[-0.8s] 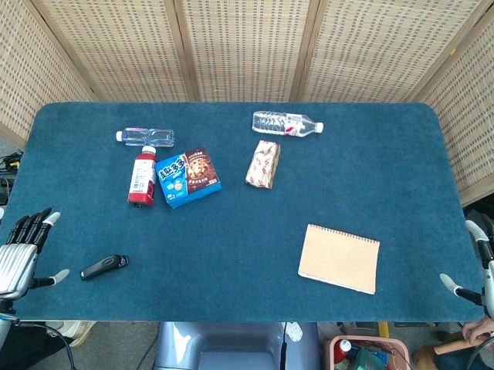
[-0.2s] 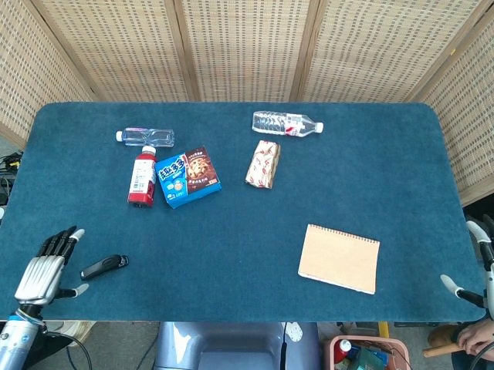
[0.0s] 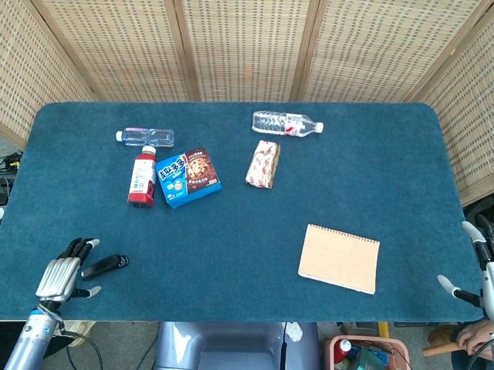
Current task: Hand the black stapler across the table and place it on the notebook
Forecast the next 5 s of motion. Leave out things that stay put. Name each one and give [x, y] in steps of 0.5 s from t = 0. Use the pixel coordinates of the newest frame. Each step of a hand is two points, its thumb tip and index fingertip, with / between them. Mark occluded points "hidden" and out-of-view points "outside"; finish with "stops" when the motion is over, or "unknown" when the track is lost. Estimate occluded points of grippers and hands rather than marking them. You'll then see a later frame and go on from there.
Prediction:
black stapler: [104, 267] [104, 266] [104, 258] [169, 233] [231, 232] [244, 233] [249, 234] stops
left robot hand: [100, 288]/[98, 241] [107, 281]/[100, 256] [104, 268]/[100, 253] [164, 243]/[166, 227] [226, 240]/[231, 226] [235, 242]/[250, 212] [223, 233]/[243, 187] [158, 206]/[163, 151] [78, 216]/[59, 158] [74, 221]/[56, 164] [77, 221]/[61, 164]
right robot hand: [439, 277]/[463, 223] [442, 274]/[468, 220] [442, 274]/[468, 220] [447, 272]/[474, 219] [458, 271]/[488, 220] [459, 271]/[491, 220] [457, 271]/[487, 220] [432, 268]/[451, 215] [358, 259]/[347, 207] [284, 255]/[251, 215] [255, 248]/[231, 205]

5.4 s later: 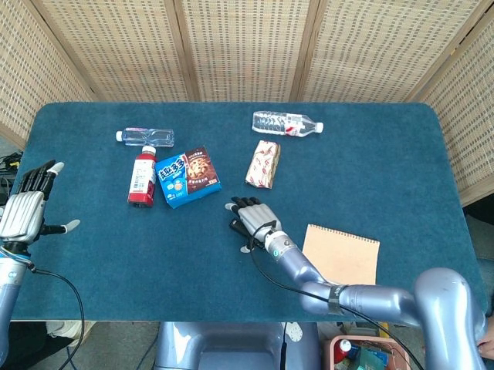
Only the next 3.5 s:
black stapler: [249, 234] [249, 232] [251, 227] [261, 218] [312, 238] [326, 248] stops
left robot hand: [79, 221]/[63, 164] [78, 221]/[61, 164] [79, 222]/[63, 164] [82, 224]/[67, 166] [88, 227]/[76, 170] [90, 228]/[78, 171] [90, 229]/[79, 172] [86, 236]/[75, 179]
right robot hand: [242, 250]/[226, 206] [248, 245]/[235, 206] [253, 237]/[243, 210] [261, 226]/[253, 203] [312, 246]/[306, 224] [334, 263]/[322, 233] [343, 269]/[328, 230] [381, 267]/[375, 221]

